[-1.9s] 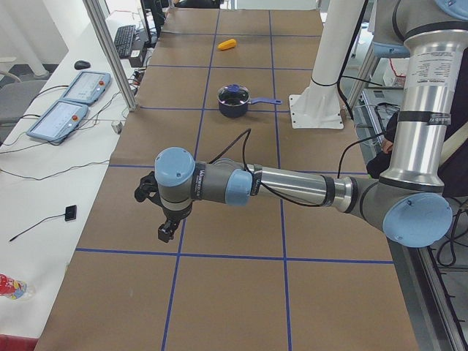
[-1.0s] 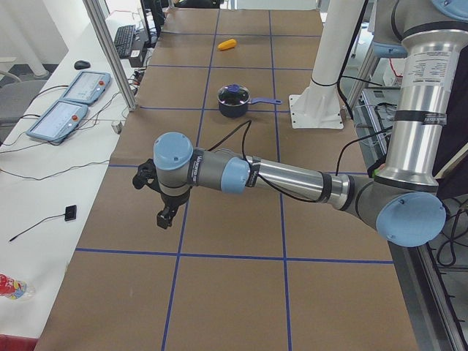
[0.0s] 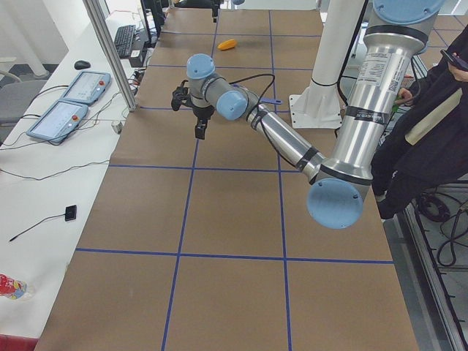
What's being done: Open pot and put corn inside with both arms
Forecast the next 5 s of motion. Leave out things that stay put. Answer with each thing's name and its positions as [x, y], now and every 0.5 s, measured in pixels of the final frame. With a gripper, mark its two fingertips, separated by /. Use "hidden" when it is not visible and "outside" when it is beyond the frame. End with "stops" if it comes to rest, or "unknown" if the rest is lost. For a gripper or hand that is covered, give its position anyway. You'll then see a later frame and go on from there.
yellow corn cob: [227, 45] hidden hidden hidden [227, 45] hidden hidden hidden [221, 39] stops
robot's left gripper: [202, 139]/[208, 121] [218, 109]/[220, 93] [233, 89]/[233, 74] [236, 78]/[235, 65] [234, 79]/[232, 66] [231, 81]/[230, 68] [228, 83]/[227, 71] [228, 84]/[226, 72] [226, 88]/[225, 76] [228, 93]/[226, 81] [232, 95]/[230, 83]
robot's right gripper: [215, 22]/[214, 17] [215, 30]/[214, 25] [220, 36]/[218, 30] [224, 42]/[222, 36] [225, 44]/[222, 38] [225, 45]/[223, 41] [226, 46]/[224, 42] [225, 46]/[224, 43] [222, 42]/[221, 40] [217, 38]/[216, 36] [217, 37]/[216, 35]

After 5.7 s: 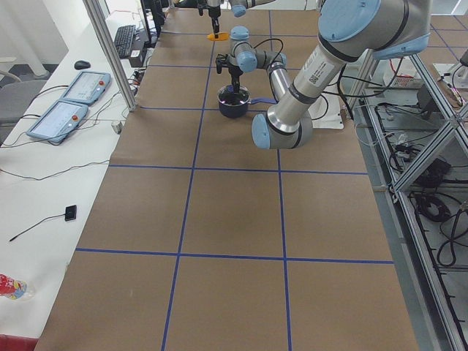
yellow corn cob: [218, 37] [216, 37] [214, 37] [212, 37] [211, 45] [213, 55] [215, 65] [220, 71] [225, 78] [229, 82] [231, 85]
glass lid with blue knob: [233, 93] [232, 93] [231, 92] [230, 92] [223, 111] [217, 136] [211, 161] [208, 185] [206, 209] [204, 218] [203, 216]
robot's left gripper: [235, 96]/[233, 85] [234, 95]/[234, 87] [234, 91]/[233, 83] [231, 94]/[231, 85] [221, 113]/[223, 104] [212, 134]/[216, 125] [209, 163]/[214, 152] [205, 192]/[212, 181] [203, 216]/[210, 204] stops
robot's right gripper: [217, 37]/[216, 35] [216, 37]/[215, 35] [216, 37]/[215, 35] [211, 38]/[210, 36] [208, 46]/[208, 44] [209, 57]/[210, 54] [212, 65]/[213, 63] [216, 70]/[217, 68] [221, 79]/[222, 76] [223, 82]/[225, 79] [227, 85]/[228, 82]

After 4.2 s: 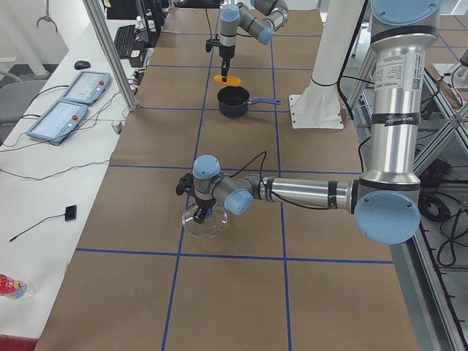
yellow corn cob: [227, 80] [230, 83] [231, 88] [232, 94] [233, 100] stops
robot's left gripper: [202, 221]/[209, 209] [201, 218]/[208, 205] [201, 218]/[207, 205] [200, 215]/[206, 202] [203, 215]/[209, 202] [205, 215]/[211, 203] [205, 216]/[212, 202] [204, 212]/[213, 194] [186, 218]/[198, 199] [169, 231]/[184, 210] [159, 243]/[175, 222]
robot's right gripper: [223, 81]/[224, 78] [224, 83]/[225, 80] [229, 88]/[230, 84] [232, 92]/[233, 87] [228, 89]/[229, 80] [223, 84]/[225, 76] [222, 83]/[224, 74] [211, 67]/[213, 60] [196, 34]/[197, 28] [196, 16]/[196, 10] [204, 6]/[203, 0]

